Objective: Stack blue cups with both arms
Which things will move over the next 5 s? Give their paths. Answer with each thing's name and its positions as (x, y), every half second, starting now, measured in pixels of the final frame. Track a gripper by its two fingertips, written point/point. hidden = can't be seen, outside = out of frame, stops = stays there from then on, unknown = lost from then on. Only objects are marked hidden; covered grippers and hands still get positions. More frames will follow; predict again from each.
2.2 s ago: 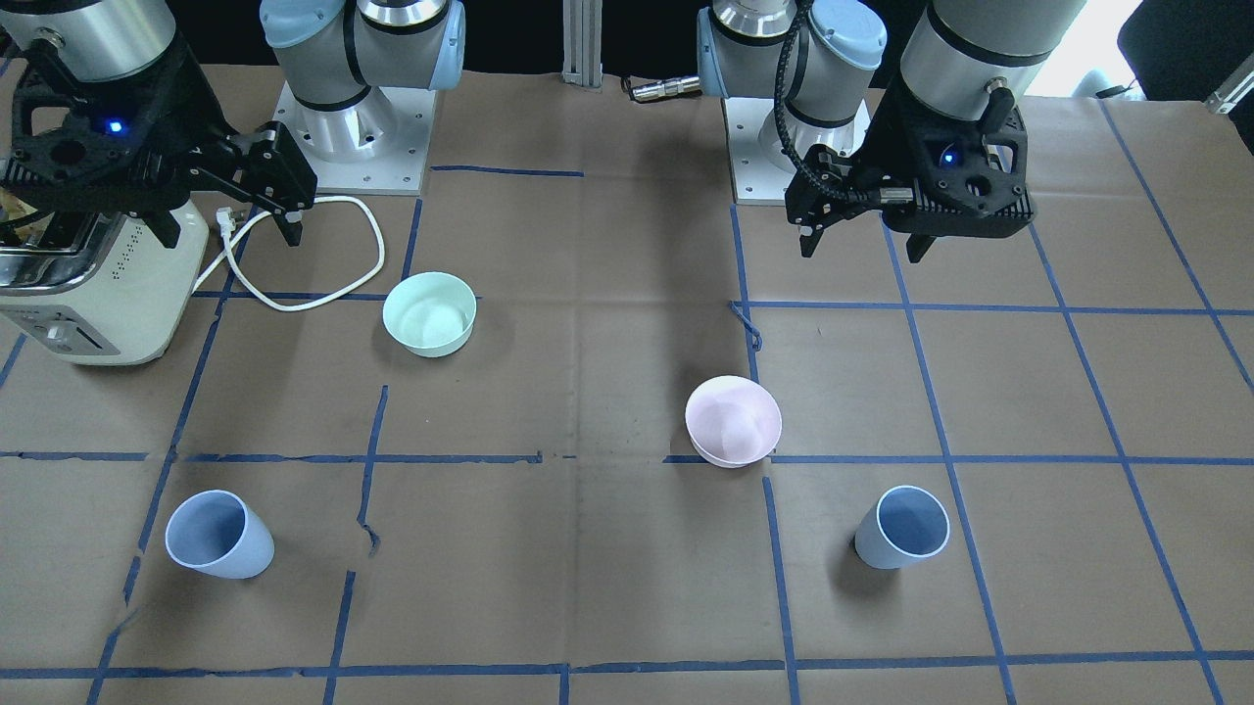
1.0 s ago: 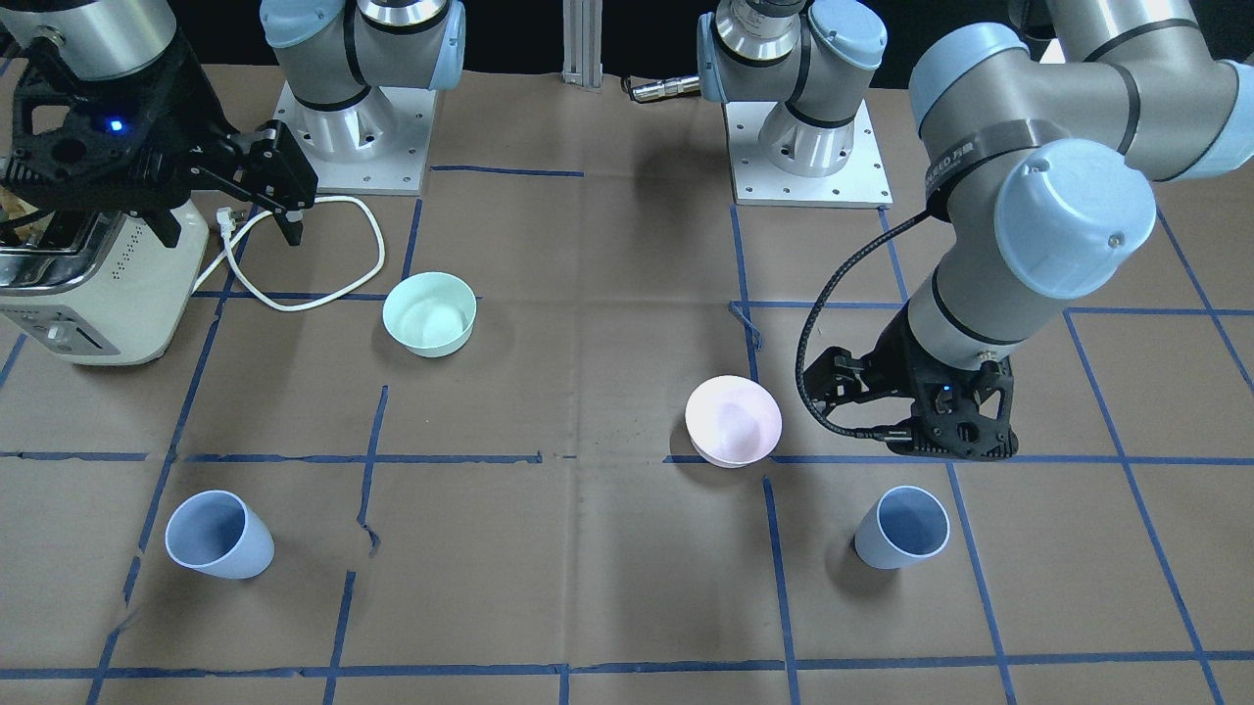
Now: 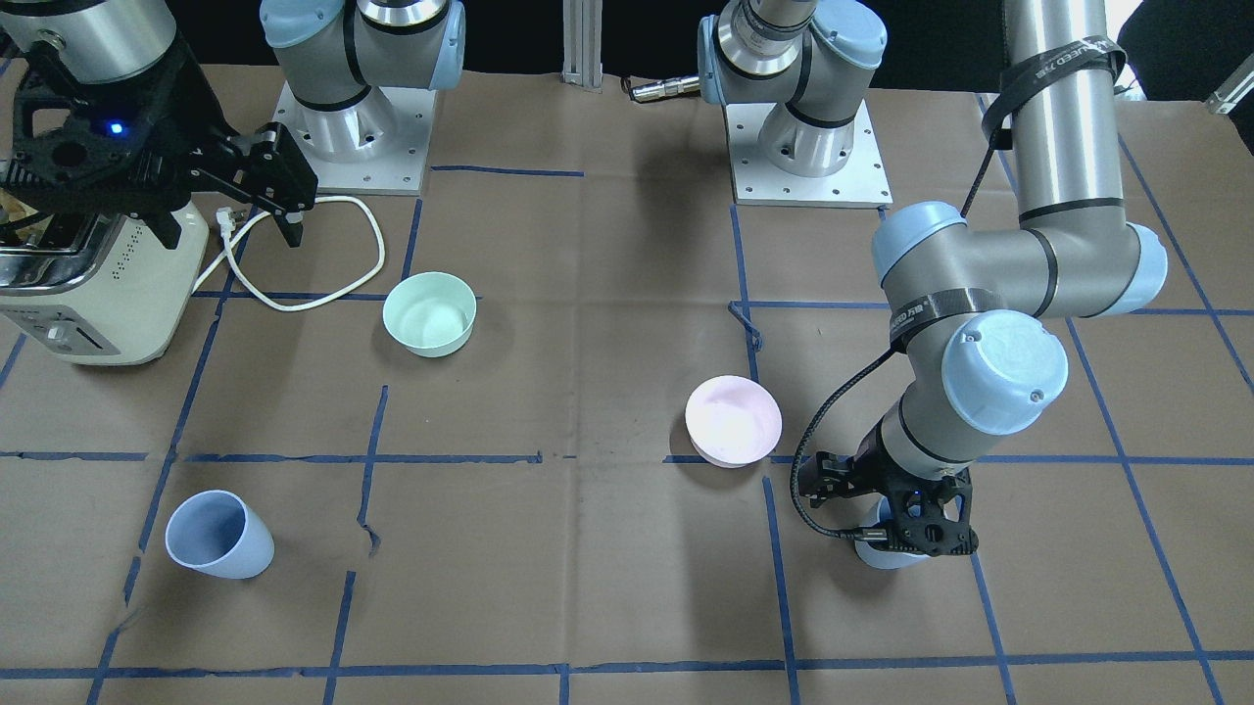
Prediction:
blue cup: (901, 527) (896, 523) (890, 519) (811, 534) (731, 544) (674, 530) (616, 517) (581, 513) (575, 521) (568, 530) (566, 533)
blue cup: (219, 535) (219, 535) (219, 535) (219, 535) (219, 535) (219, 535) (219, 535) (215, 530) (206, 520) (197, 510) (225, 498)
robot's left gripper: (891, 503)/(814, 498) (885, 506)/(825, 503) (858, 507)/(852, 507) (826, 516)/(821, 515) (687, 525)/(681, 524) (565, 500)/(560, 499) (547, 481)/(543, 480) (549, 495)/(545, 495) (553, 506)/(541, 504) (581, 502)/(509, 489) (648, 432)/(556, 415)
robot's right gripper: (297, 245)/(186, 246) (238, 257)/(124, 263) (100, 304)/outside (117, 404)/(15, 407) (172, 475)/(79, 480) (198, 503)/(109, 509) (208, 523)/(121, 529) (218, 527)/(134, 533) (201, 530)/(167, 533) (174, 521)/(170, 522) (119, 448)/(115, 448)

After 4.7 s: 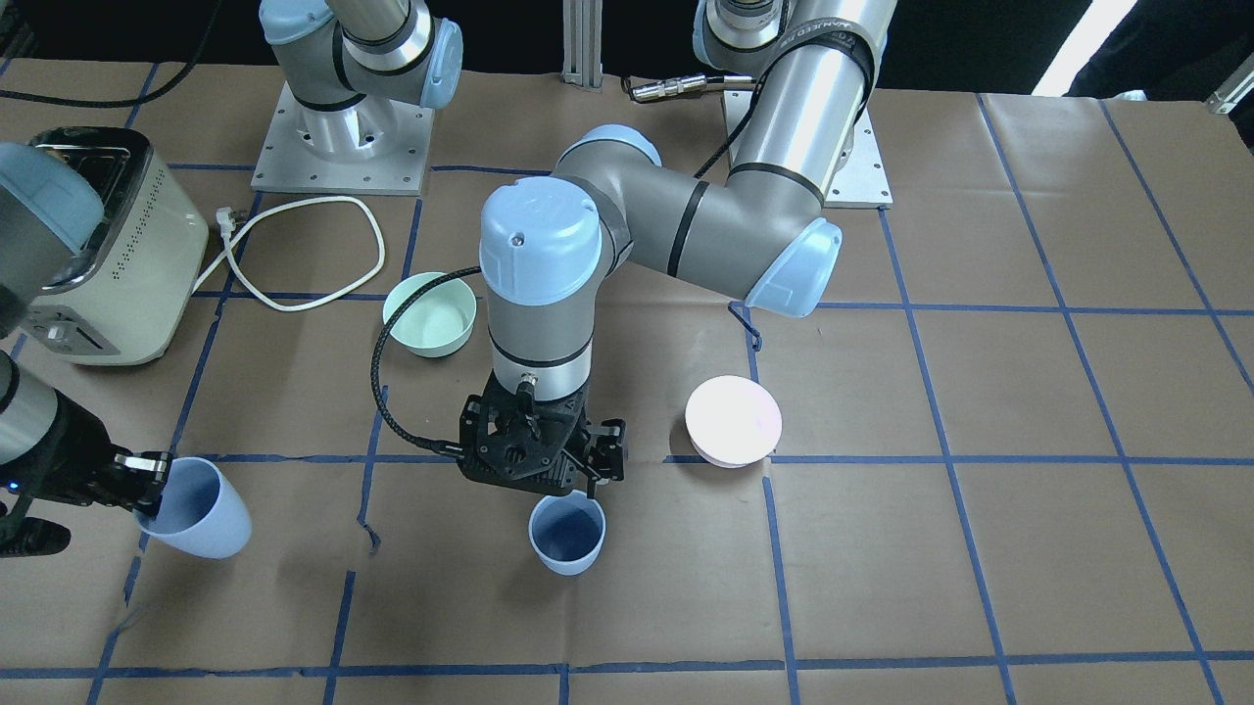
blue cup: (194, 507) (240, 494) (286, 480) (339, 470) (414, 470) (489, 470) (555, 472) (559, 489) (569, 498) (570, 507) (567, 514)
robot's left gripper: (591, 487)/(506, 472) (693, 397)/(597, 379) (801, 301)/(702, 285) (857, 266)/(759, 257) (867, 265)/(769, 257) stops
robot's right gripper: (158, 507)/(154, 507) (110, 425)/(105, 425) (179, 433)/(174, 433) (310, 467)/(305, 467) (453, 469)/(448, 468) (507, 455)/(502, 454) (513, 463)/(508, 463) (520, 481)/(516, 481) (531, 490)/(527, 490) (540, 492)/(528, 491) (562, 490)/(496, 489)

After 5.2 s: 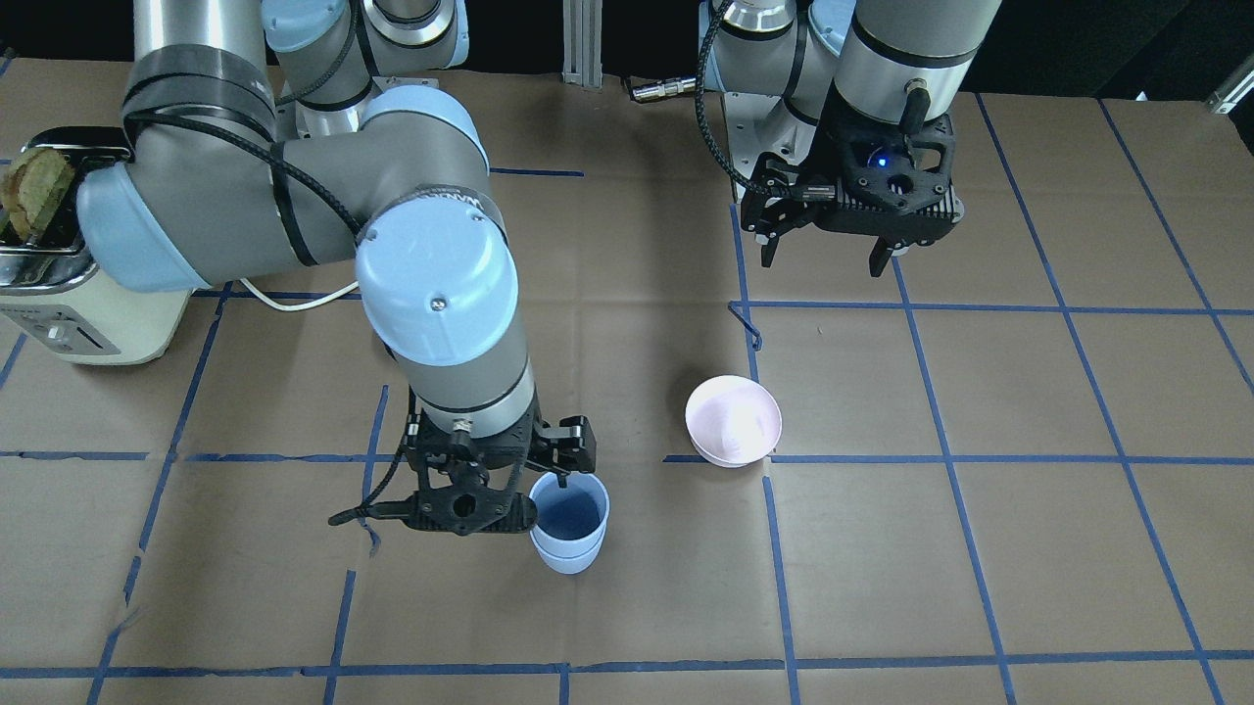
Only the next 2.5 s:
robot's right gripper: (558, 479)/(471, 477) (439, 369)/(334, 362) (313, 226)/(205, 222) (335, 184)/(232, 179) (341, 212)/(234, 208) (332, 221)/(224, 218)

